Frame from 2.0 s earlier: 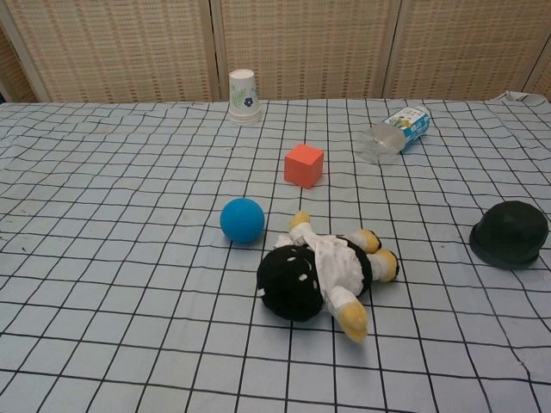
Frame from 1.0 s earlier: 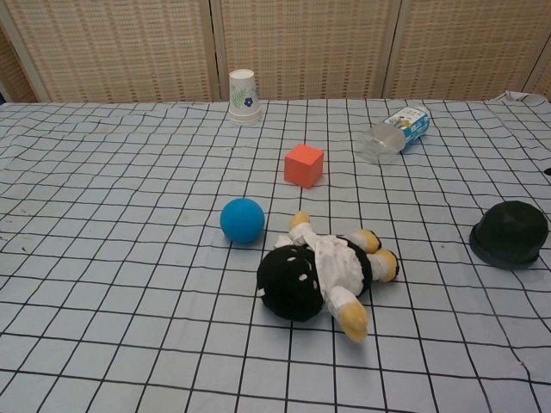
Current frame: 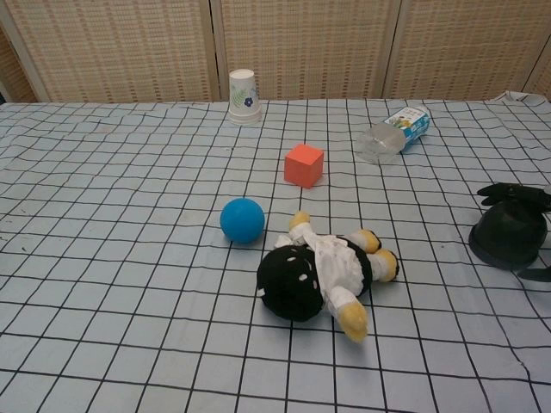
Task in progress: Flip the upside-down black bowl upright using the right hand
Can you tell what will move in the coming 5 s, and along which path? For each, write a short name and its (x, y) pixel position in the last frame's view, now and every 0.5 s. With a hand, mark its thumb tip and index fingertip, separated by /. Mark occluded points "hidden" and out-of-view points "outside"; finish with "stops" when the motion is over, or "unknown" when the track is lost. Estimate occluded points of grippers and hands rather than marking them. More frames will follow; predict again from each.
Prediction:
right robot hand: (518, 274)/(478, 193) (513, 273)/(476, 194) (519, 264)/(480, 206) (520, 263)/(481, 209) (532, 260)/(489, 190) (536, 260)/(495, 188) (518, 264)/(479, 192) (519, 266)/(478, 209) (521, 267)/(480, 215) (523, 264)/(484, 217) (515, 252)/(480, 207)

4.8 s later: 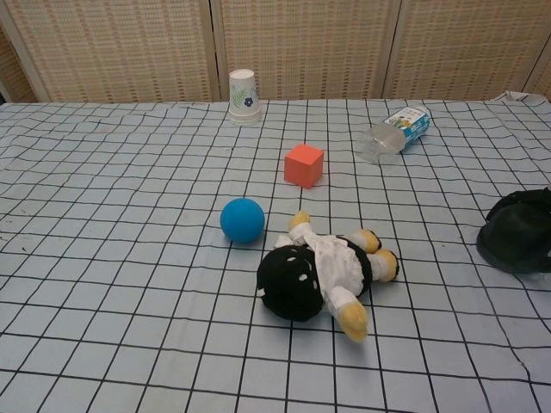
black bowl-shaped dice cup: (518, 236) (504, 209) (522, 200) (518, 187) (513, 181) (517, 189) (509, 189) (486, 188) (496, 211) (520, 234) (522, 236)
black round tray with dice: (512, 248) (496, 221) (515, 213) (509, 201) (504, 195) (509, 203) (500, 202) (476, 202) (488, 225) (514, 247) (516, 249)
right robot hand: (526, 262)/(486, 219) (499, 238)/(470, 189) (524, 230)/(487, 181) (519, 218)/(483, 167) (513, 212)/(479, 160) (520, 221)/(482, 168) (511, 222)/(471, 168) (487, 226)/(443, 166) (501, 245)/(456, 191) (532, 262)/(486, 216) (536, 271)/(489, 206)

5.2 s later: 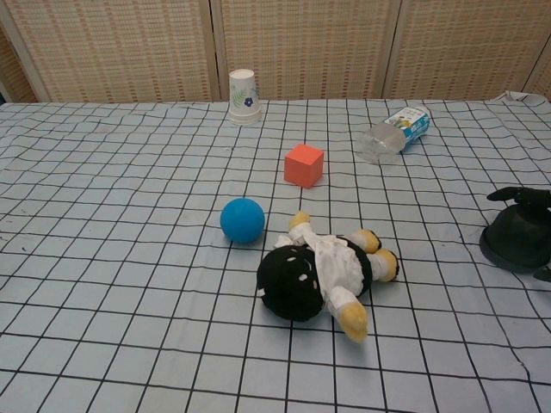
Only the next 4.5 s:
black bowl-shaped dice cup: (522, 236) (522, 236) (522, 236) (522, 236) (523, 233) (524, 205) hidden hidden hidden (548, 235)
right robot hand: (534, 275)/(487, 197) (549, 260)/(497, 172) (549, 255)/(489, 196) (548, 260)/(499, 196) (542, 262)/(500, 200) (549, 225)/(509, 175) outside outside outside outside

